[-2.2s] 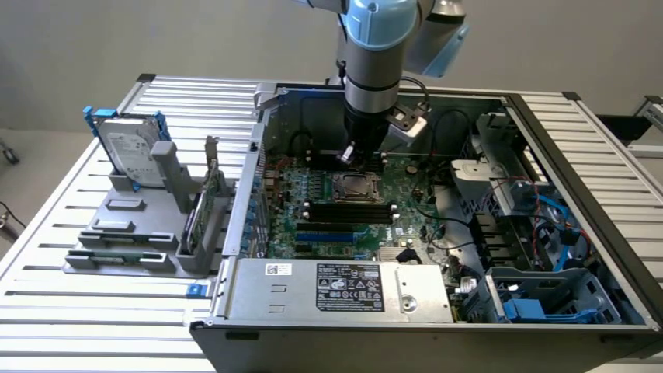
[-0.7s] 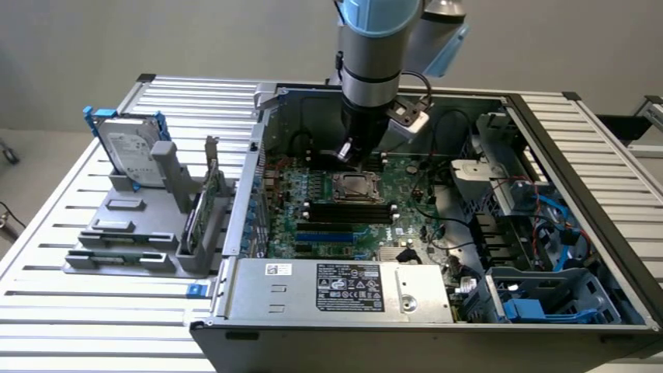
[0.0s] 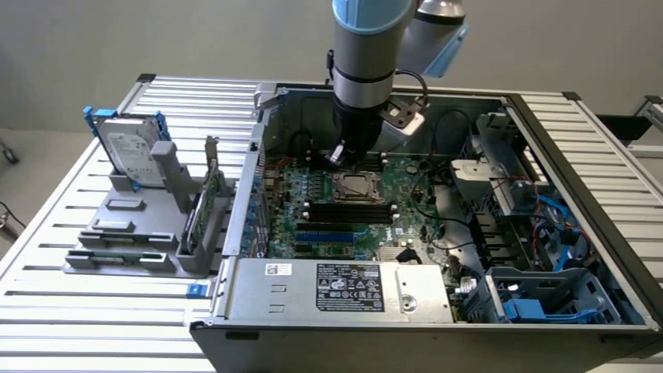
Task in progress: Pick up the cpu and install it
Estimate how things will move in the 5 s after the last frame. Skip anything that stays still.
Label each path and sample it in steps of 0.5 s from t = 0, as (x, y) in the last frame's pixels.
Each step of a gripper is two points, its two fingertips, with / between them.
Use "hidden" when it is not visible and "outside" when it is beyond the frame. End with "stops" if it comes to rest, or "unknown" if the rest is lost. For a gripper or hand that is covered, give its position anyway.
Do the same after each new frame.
gripper: (354, 171)/(355, 171) (351, 173)/(351, 173) (349, 175)/(349, 175) (348, 178)/(349, 178) (347, 183)/(347, 183) (341, 185)/(342, 184) (339, 187)/(339, 187) (337, 190)/(337, 190) (331, 192)/(331, 192) stops

